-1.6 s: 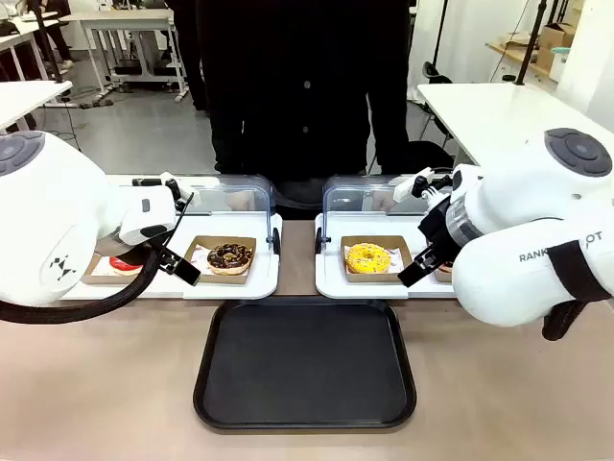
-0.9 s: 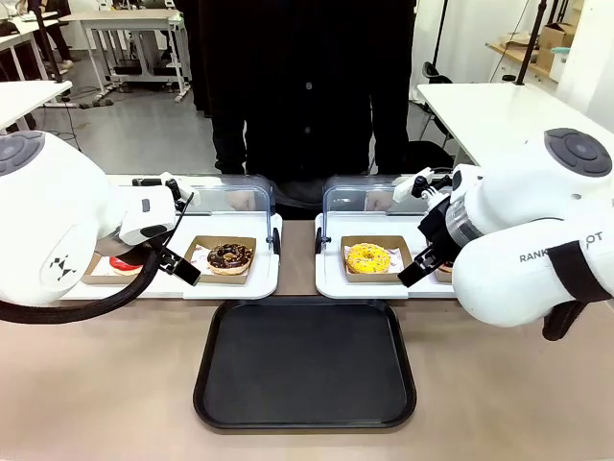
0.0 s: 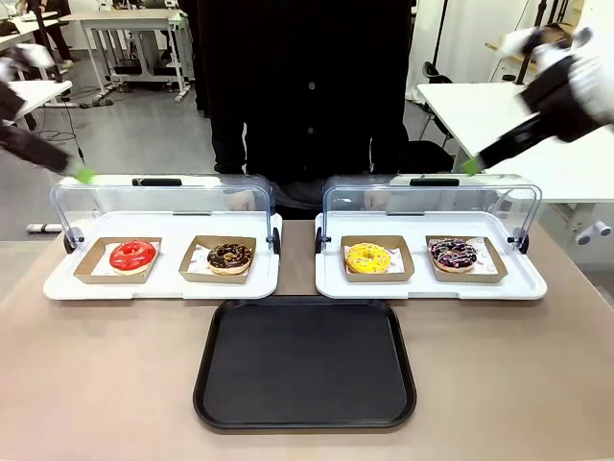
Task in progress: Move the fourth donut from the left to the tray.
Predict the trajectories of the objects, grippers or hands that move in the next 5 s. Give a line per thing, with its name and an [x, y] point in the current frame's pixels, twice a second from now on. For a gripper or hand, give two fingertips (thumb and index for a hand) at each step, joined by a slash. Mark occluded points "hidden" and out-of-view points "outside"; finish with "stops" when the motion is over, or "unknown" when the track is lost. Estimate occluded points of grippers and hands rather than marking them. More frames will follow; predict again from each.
robot's left gripper: [93, 190]/[70, 180] outside outside outside stops
robot's right gripper: [499, 155]/[468, 170] [612, 151]/[606, 162] outside stops

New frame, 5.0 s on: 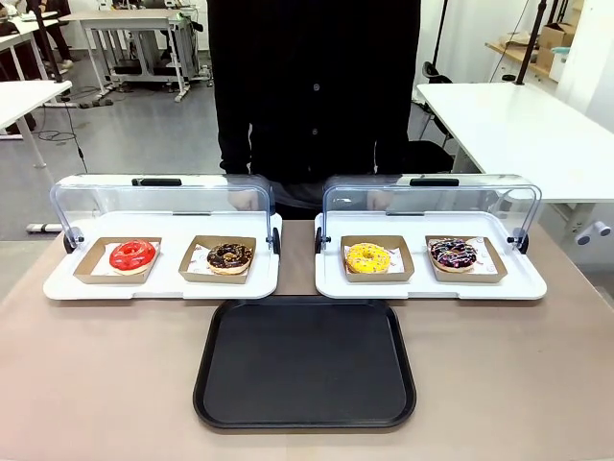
hand on the left: [256, 206]/[246, 213] [253, 206]/[242, 213] [249, 206]/[239, 213] [229, 206]/[220, 213] [247, 207]/[239, 215] [264, 208]/[257, 216] [282, 209]/[276, 218] [270, 206]/[261, 213] stops
hand on the right: [368, 206]/[377, 213] [366, 206]/[374, 213] [363, 206]/[371, 213] [341, 206]/[349, 213] [361, 206]/[370, 214] [382, 207]/[390, 214] [402, 207]/[411, 214] [388, 206]/[396, 213] [374, 206]/[383, 213] stops

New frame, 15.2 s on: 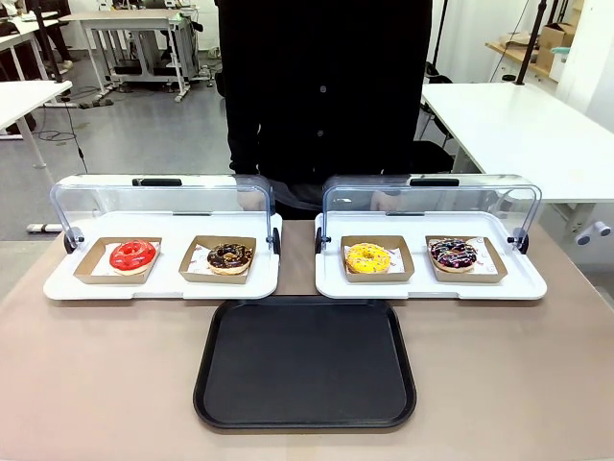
hand on the left: [263, 206]/[253, 213] [264, 206]/[254, 213] [263, 206]/[253, 213] [256, 208]/[246, 215] [240, 208]/[229, 215] [229, 208]/[218, 215] [251, 208]/[241, 215] [260, 206]/[249, 213] [262, 206]/[252, 213] stops
hand on the right: [373, 206]/[382, 213] [379, 198]/[387, 211] [465, 154]/[469, 178] [482, 153]/[487, 178] [478, 159]/[485, 183] stops
robot's right gripper: outside outside outside outside outside outside outside [611, 150]/outside [561, 192]/[573, 223] [524, 222]/[532, 261] [520, 229]/[526, 267]

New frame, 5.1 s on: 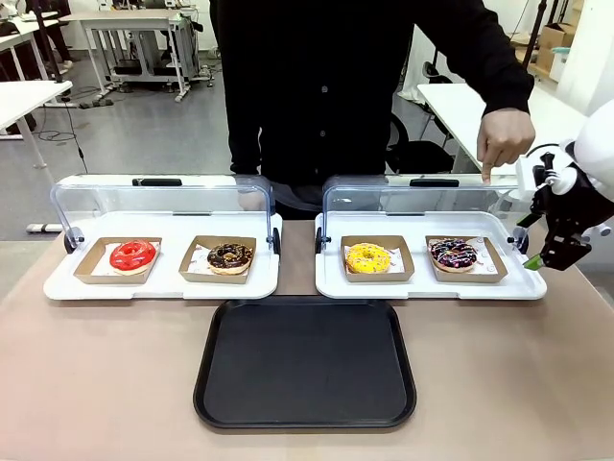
dark sprinkled donut in cardboard box: [465, 259] [465, 259] [465, 259] [465, 259] [465, 259] [464, 259] [465, 256] [466, 255] [465, 243] [456, 231] [435, 232]
hand on the right: [480, 159]/[485, 182] [481, 160]/[486, 183] [480, 160]/[485, 183] [480, 160]/[485, 183] [480, 160]/[485, 182] [480, 160]/[485, 182] [480, 160]/[486, 182] [417, 170]/[425, 189] [379, 193]/[389, 206] [380, 206]/[388, 213] [375, 206]/[384, 214]
robot's right gripper: [521, 228]/[527, 266] [517, 238]/[525, 276] [503, 244]/[510, 282] [491, 250]/[497, 288] [487, 251]/[492, 286] [488, 270]/[489, 278] [489, 275]/[491, 282] [491, 278]/[491, 279] [490, 275]/[490, 275] [488, 258]/[488, 259] [457, 263]/[457, 264]

